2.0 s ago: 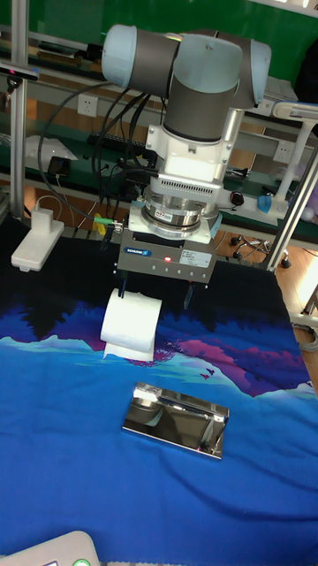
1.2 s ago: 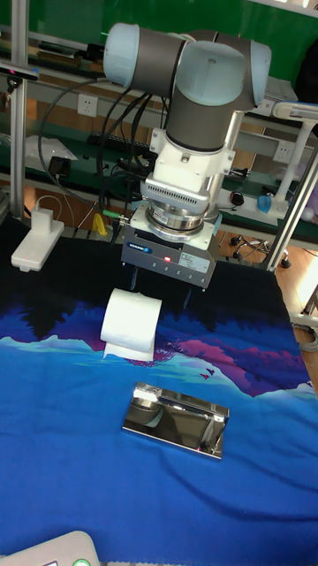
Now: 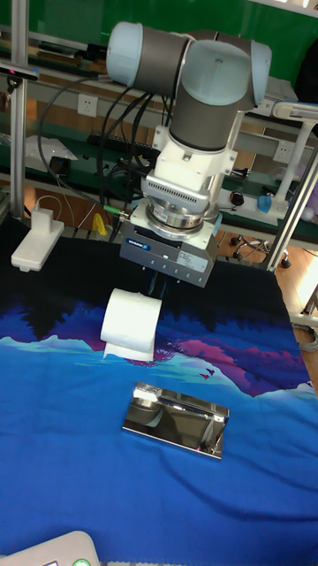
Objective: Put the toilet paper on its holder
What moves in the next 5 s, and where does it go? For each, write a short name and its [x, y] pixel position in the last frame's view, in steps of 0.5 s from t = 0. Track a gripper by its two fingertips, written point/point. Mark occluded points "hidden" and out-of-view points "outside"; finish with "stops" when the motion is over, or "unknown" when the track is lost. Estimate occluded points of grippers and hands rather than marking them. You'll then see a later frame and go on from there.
two-finger robot gripper: [150, 295]/[161, 299] [148, 296]/[153, 298] [147, 298]/[152, 300] [149, 301]/[154, 303] [151, 304]/[157, 306] [153, 306]/[158, 308] [153, 308]/[158, 310] [156, 311]/[162, 313] [161, 315]/[166, 316] stops

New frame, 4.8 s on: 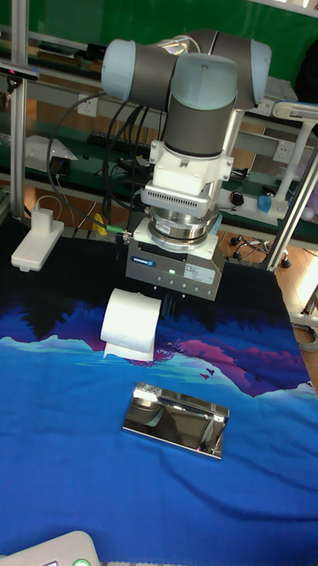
two-finger robot gripper: [162, 315]/[168, 316] [162, 315]/[168, 316] [161, 315]/[167, 316] [160, 315]/[166, 316] [159, 314]/[164, 316] [157, 314]/[163, 316] [153, 316]/[159, 318] [146, 320]/[152, 322] [140, 323]/[146, 325] stops

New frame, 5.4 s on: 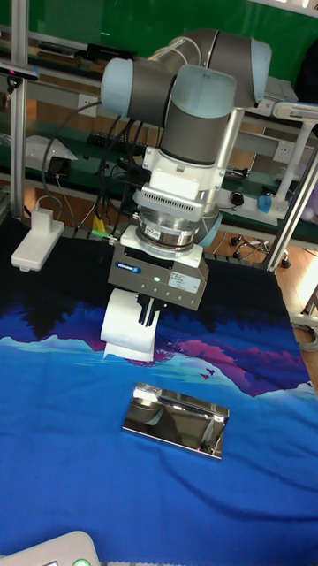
two-finger robot gripper: [142, 325]/[148, 327] [144, 327]/[150, 329] [144, 327]/[150, 329] [144, 327]/[150, 329] [145, 321]/[151, 323] [146, 316]/[151, 317] [142, 311]/[147, 312] [137, 307]/[142, 309] [136, 303]/[142, 305] [137, 299]/[142, 300] [136, 297]/[141, 299]

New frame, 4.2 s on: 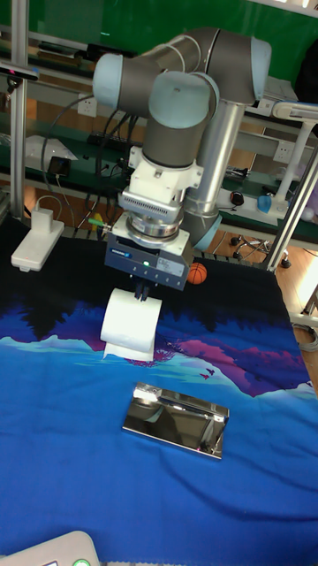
two-finger robot gripper: [138, 299]/[143, 301] [137, 298]/[142, 299] [136, 296]/[141, 298] [134, 299]/[139, 300] [132, 299]/[137, 300] [130, 298]/[135, 299] [127, 301]/[140, 304] [120, 304]/[150, 311] [107, 310]/[154, 320] [102, 311]/[156, 323] [103, 308]/[157, 323]

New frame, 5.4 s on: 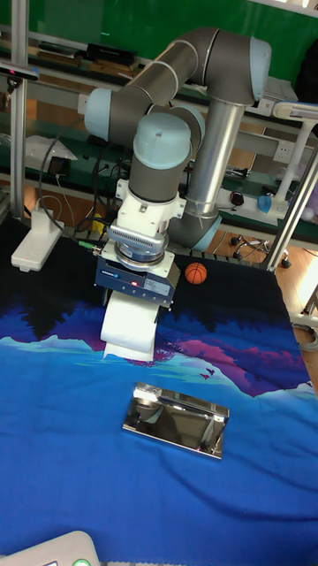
two-finger robot gripper: [104, 306]/[157, 323] [105, 309]/[158, 324] [106, 313]/[158, 324] [106, 314]/[158, 325] [105, 315]/[158, 326] [106, 315]/[156, 326] [106, 315]/[154, 325] [107, 315]/[153, 325] [105, 315]/[158, 327] stops

